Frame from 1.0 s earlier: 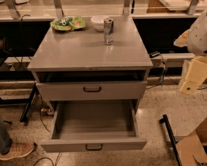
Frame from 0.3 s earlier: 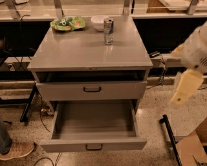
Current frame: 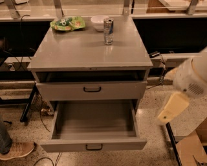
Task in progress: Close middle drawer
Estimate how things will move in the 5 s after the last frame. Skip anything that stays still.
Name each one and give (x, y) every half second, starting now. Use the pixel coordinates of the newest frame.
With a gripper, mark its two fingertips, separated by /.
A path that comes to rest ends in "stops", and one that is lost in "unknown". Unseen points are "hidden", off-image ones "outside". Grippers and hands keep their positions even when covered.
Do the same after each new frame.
gray drawer with black handle: (94, 124) (94, 124) (94, 124) (94, 124) (94, 124) (94, 124) (94, 124) (94, 124) (94, 124) (94, 121) (94, 119)
robot gripper: (159, 122)/(165, 76) (154, 128)/(161, 85) (147, 134)/(156, 95) (135, 151)/(147, 115) (129, 156)/(140, 127) (126, 157)/(136, 135) (128, 156)/(137, 137) (130, 154)/(138, 140) (132, 154)/(139, 143) (131, 150)/(137, 141) (129, 146)/(135, 138)

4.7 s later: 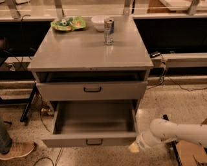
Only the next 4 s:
gray drawer with black handle: (94, 120) (94, 118) (94, 115) (94, 112) (95, 106) (95, 102) (95, 99) (95, 98) (95, 98)
robot gripper: (130, 149)/(136, 141) (128, 144)/(135, 137) (127, 140)/(133, 133) (125, 136)/(132, 129) (124, 131)/(130, 126) (122, 127)/(129, 122) (120, 123)/(127, 118) (120, 119)/(126, 114) (120, 115)/(126, 111)

